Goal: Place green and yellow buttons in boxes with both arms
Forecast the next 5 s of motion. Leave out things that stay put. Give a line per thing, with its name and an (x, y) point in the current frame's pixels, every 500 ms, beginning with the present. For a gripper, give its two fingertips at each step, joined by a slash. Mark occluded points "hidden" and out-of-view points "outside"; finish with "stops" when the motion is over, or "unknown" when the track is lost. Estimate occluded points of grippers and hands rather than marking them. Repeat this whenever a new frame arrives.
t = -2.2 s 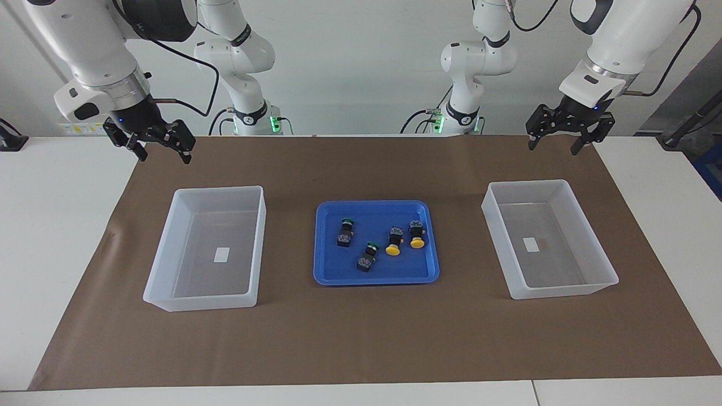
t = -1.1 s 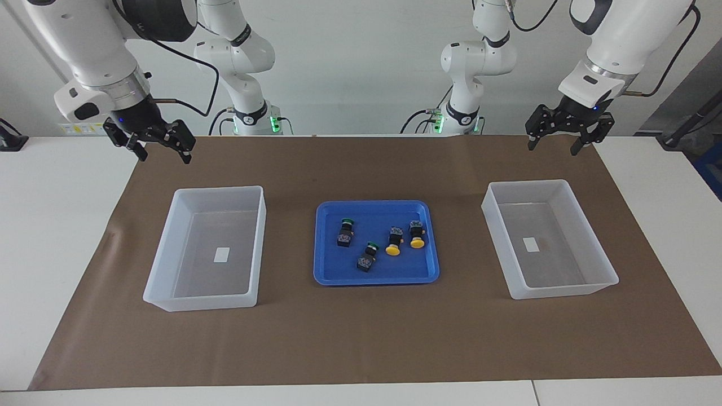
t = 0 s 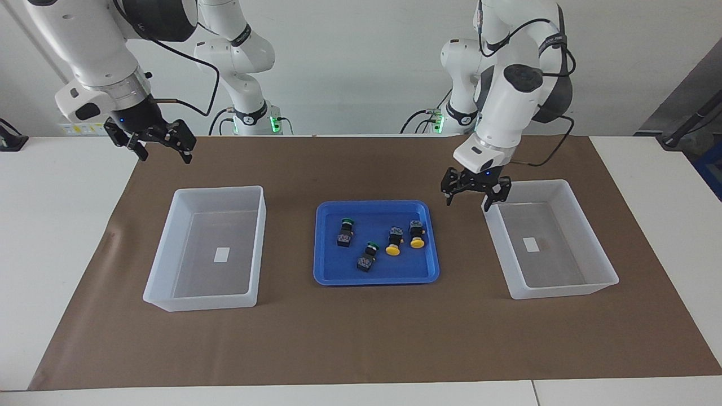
yellow push button: (416, 235) (416, 235) (416, 235) (416, 235) (416, 235) (426, 233) (448, 228) (519, 233) (563, 242) (571, 250) (559, 264)
robot's left gripper: (442, 209)/(476, 214) (417, 219)/(448, 224) (404, 221)/(434, 226) (396, 223)/(425, 227) (400, 226)/(419, 228) (414, 222)/(426, 223) (462, 220)/(476, 220) (524, 225)/(539, 224) (554, 232)/(569, 232) (551, 245)/(566, 246) (535, 262)/(549, 263)
robot's right gripper: (145, 157)/(186, 160) (146, 157)/(187, 160) (149, 157)/(190, 160) (152, 156)/(192, 158) (153, 156)/(193, 158) (153, 156)/(193, 159) (207, 173)/(245, 175) (292, 214)/(325, 219) (321, 227)/(352, 232) (327, 226)/(356, 229) (335, 228)/(351, 230)

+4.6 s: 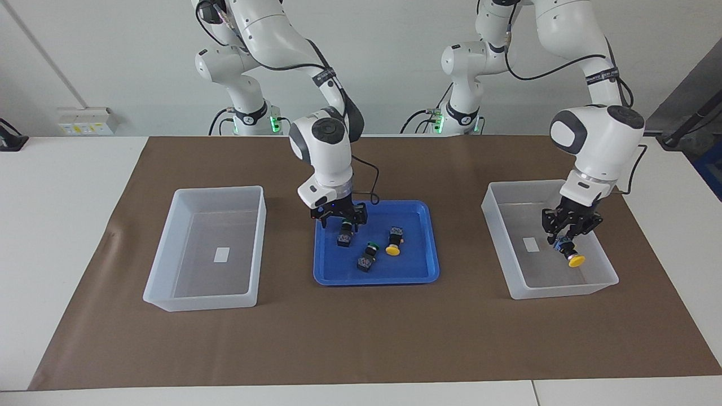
yellow push button: (570, 253) (554, 268) (537, 276) (530, 277) stops
yellow push button: (394, 241) (394, 241) (394, 241) (394, 241) (394, 241) (394, 241) (394, 241) (394, 241) (419, 240) (483, 241) (565, 246)
green push button: (345, 232) (345, 232) (315, 229) (242, 238) (200, 262) (202, 270) stops
robot's left gripper: (547, 250)/(561, 251) (531, 264)/(545, 265) (524, 266)/(556, 269) (531, 241)/(568, 245) (456, 235)/(491, 241) (399, 231)/(430, 239) (381, 233)/(408, 241) (393, 240)/(406, 244) (449, 234)/(464, 236) (513, 241)/(528, 242) (560, 240)/(577, 241)
robot's right gripper: (330, 225)/(357, 227) (338, 229)/(349, 230) (324, 222)/(335, 223) (233, 233)/(246, 234) (196, 255)/(208, 255) (200, 267)/(212, 267) (191, 265)/(220, 266) (195, 252)/(231, 250) (257, 241)/(292, 243) (310, 244)/(343, 249) (350, 251)/(382, 253)

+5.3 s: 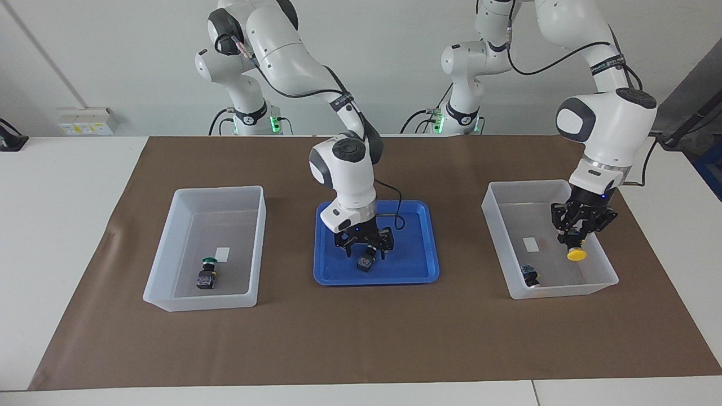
yellow push button: (574, 245) (559, 252) (556, 264) (554, 272) stops
green push button: (368, 257) (365, 256) (348, 249) (270, 238) (216, 241) (223, 235) stops
robot's left gripper: (563, 241)/(579, 242) (549, 246)/(564, 246) (548, 260)/(562, 260) (547, 267)/(564, 267) (551, 262)/(583, 261) (539, 226)/(574, 229) (531, 185)/(569, 189) (541, 158)/(583, 163) (543, 159)/(585, 164) (542, 154)/(584, 158) (541, 154)/(584, 158)
robot's right gripper: (349, 257)/(380, 259) (352, 258)/(373, 259) (347, 249)/(362, 251) (255, 239)/(272, 241) (206, 241)/(223, 240) (217, 236)/(232, 235) (207, 236)/(238, 234) (193, 223)/(228, 223) (164, 185)/(204, 187) (138, 155)/(181, 159) (147, 157)/(189, 159)

